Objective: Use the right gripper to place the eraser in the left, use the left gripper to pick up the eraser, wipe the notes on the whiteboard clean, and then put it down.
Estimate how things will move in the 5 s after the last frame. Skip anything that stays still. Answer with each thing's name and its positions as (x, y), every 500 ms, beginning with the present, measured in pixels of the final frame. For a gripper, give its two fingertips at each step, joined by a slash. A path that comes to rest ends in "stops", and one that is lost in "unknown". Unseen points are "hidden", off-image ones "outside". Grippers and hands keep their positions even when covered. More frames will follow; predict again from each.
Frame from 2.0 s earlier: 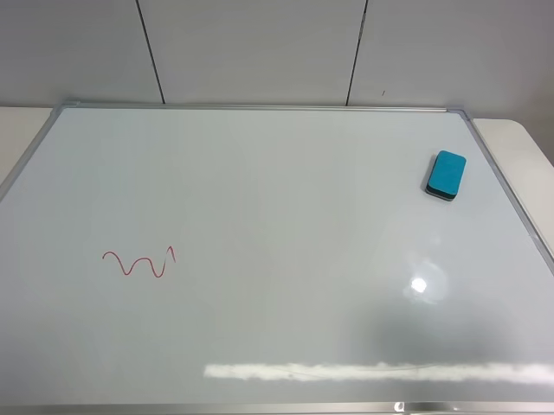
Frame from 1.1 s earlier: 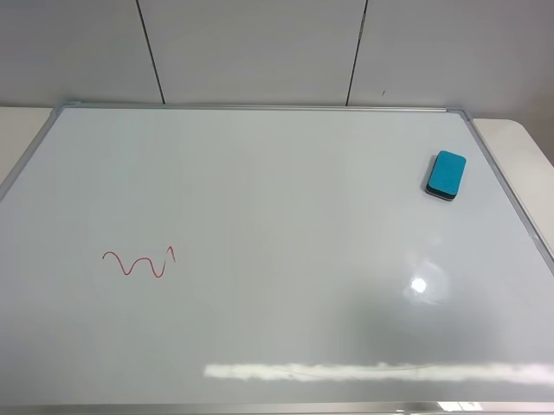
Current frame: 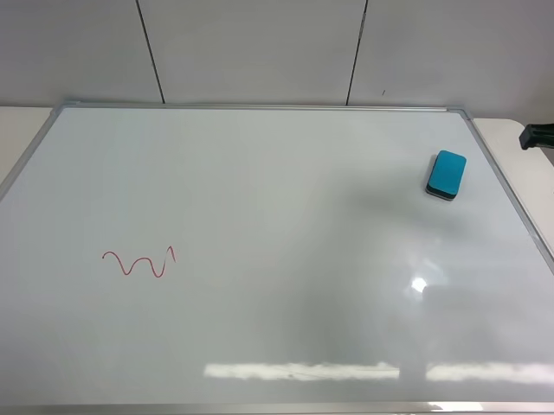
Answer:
blue whiteboard eraser: (446, 176) (446, 176) (446, 176) (446, 176) (446, 176) (446, 176) (396, 168) (307, 168) (211, 169) (159, 176) (158, 179)
right gripper: outside (525, 178)/(529, 179) (490, 180)/(494, 182) (452, 175)/(456, 176) (448, 163)/(452, 166) (438, 178)/(442, 181) (390, 168)/(395, 169) (301, 168)/(305, 170) (203, 168)/(207, 170) (145, 173)/(150, 176) (143, 155)/(147, 158)

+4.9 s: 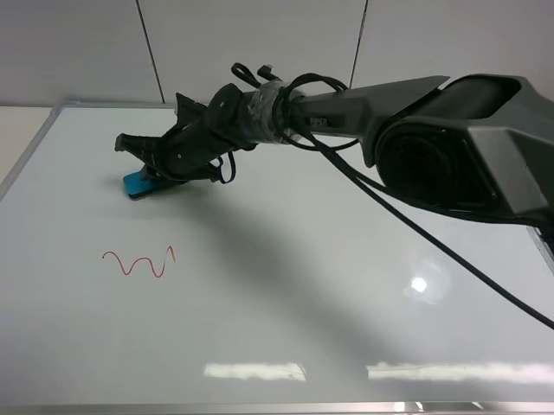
right gripper: (141, 176)/(145, 178) (151, 55)/(157, 57) outside outside outside outside outside outside outside outside outside

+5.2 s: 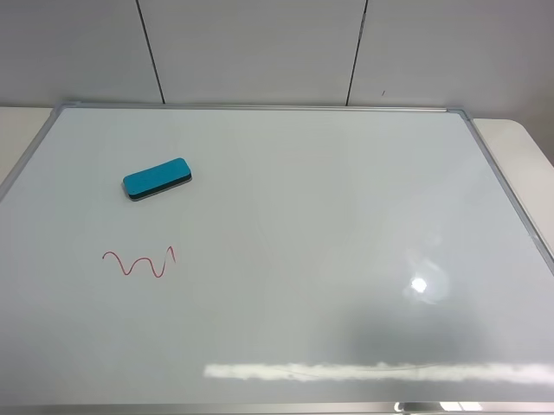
left gripper: outside outside outside outside outside (26, 183)/(52, 214) (61, 177)/(87, 206) (97, 174)/(121, 200) (124, 173)/(146, 198) (139, 178)/(157, 202) (140, 178)/(156, 201)

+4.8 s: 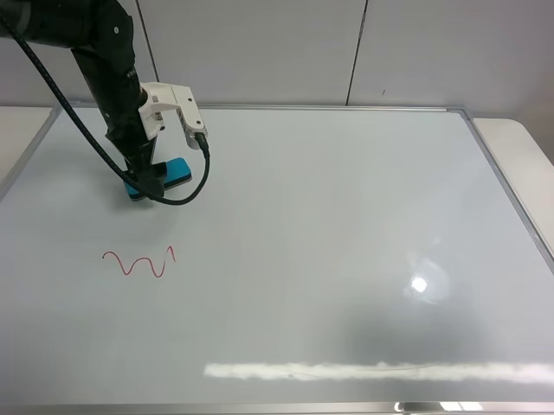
blue whiteboard eraser: (158, 179) (158, 179) (158, 179) (158, 179) (156, 181) (141, 167) (118, 169) (80, 231) (77, 252) (81, 256) (122, 257)
left gripper: (141, 176)/(157, 199) (137, 180)/(154, 204) (151, 175)/(171, 198) (150, 175)/(166, 200) (151, 172)/(165, 192) (130, 161)/(156, 176) (102, 163)/(138, 176) (66, 227)/(104, 234) (60, 252)/(100, 252) (63, 257)/(102, 257) (105, 256)/(143, 258)

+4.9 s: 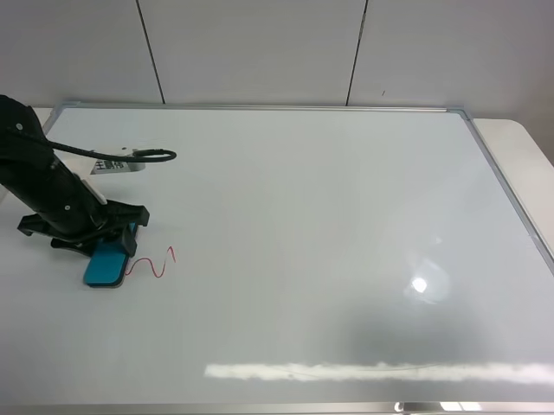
blue whiteboard eraser: (111, 254) (176, 274) (162, 264) (116, 264) (121, 269) (140, 286) (143, 284) (95, 259) (107, 252) (146, 254) (170, 257)
left gripper: (94, 253)/(132, 255) (160, 268)/(198, 275) (147, 258)/(184, 266) (100, 257)/(137, 267) (105, 262)/(142, 272) (126, 277)/(163, 289) (129, 275)/(165, 288) (79, 251)/(116, 263) (92, 244)/(128, 255) (131, 247)/(167, 257) (156, 249)/(191, 261)

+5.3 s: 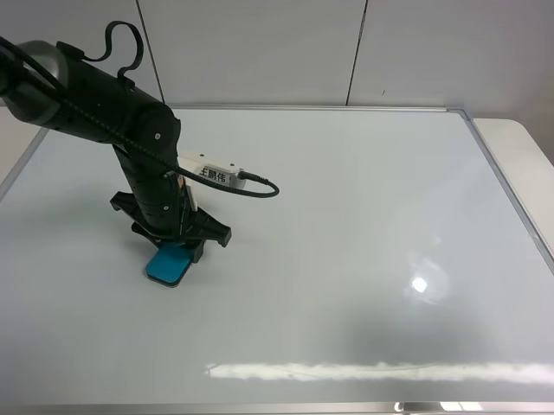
blue whiteboard eraser: (175, 258) (135, 241) (94, 216) (91, 187) (98, 194) (105, 203) (107, 205) (110, 208) stops
left gripper: (162, 249)/(196, 262) (120, 235)/(156, 244) (79, 212)/(115, 218) (73, 186)/(112, 189) (80, 194)/(119, 196) (85, 201)/(126, 205) (82, 201)/(133, 204) (79, 201)/(140, 204) (72, 178)/(139, 183) (65, 151)/(134, 159) outside

